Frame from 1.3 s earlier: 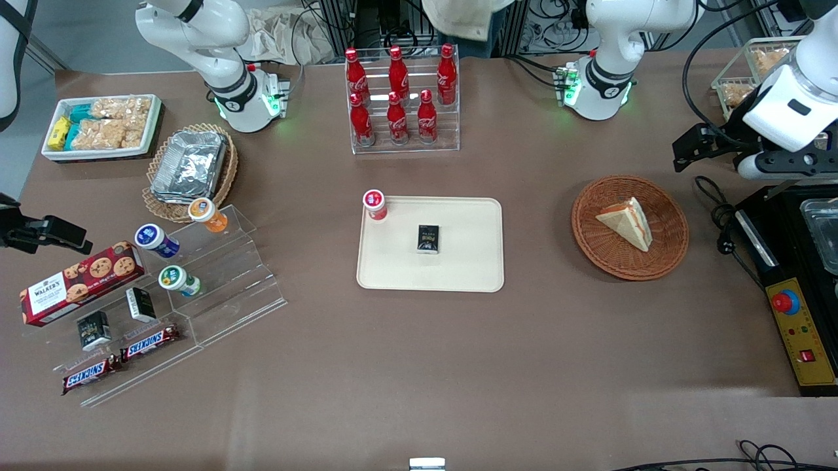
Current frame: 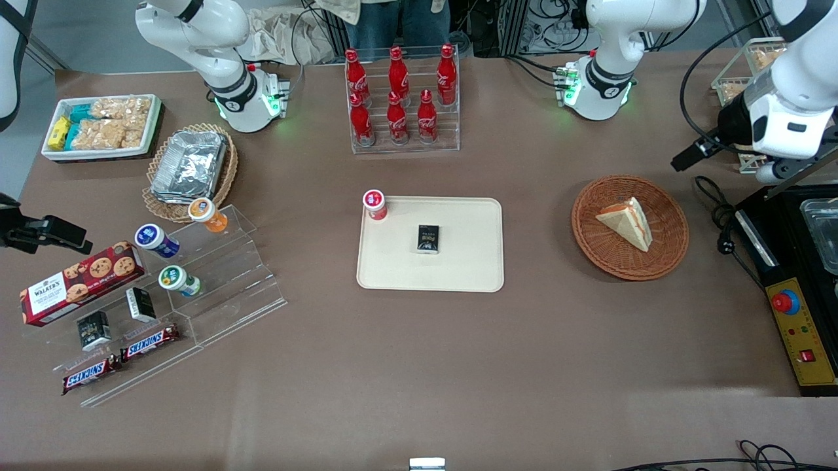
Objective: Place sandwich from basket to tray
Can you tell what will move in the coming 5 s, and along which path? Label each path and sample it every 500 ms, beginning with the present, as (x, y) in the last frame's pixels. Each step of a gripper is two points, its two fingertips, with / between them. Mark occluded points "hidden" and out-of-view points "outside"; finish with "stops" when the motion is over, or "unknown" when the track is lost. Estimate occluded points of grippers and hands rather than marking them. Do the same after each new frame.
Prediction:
triangular sandwich: (627, 222) (627, 222) (627, 222) (627, 222) (627, 222) (618, 215) (600, 200) (577, 187) (506, 210) (487, 237) (486, 239)
gripper: (677, 167)/(714, 143) (659, 194)/(684, 167) (629, 216)/(648, 189) (617, 219)/(635, 193) (614, 221)/(628, 200) (616, 215)/(624, 206) (629, 176)/(637, 172) (570, 164)/(579, 162) (500, 179)/(509, 179) (487, 207)/(494, 208) (485, 212)/(494, 212)

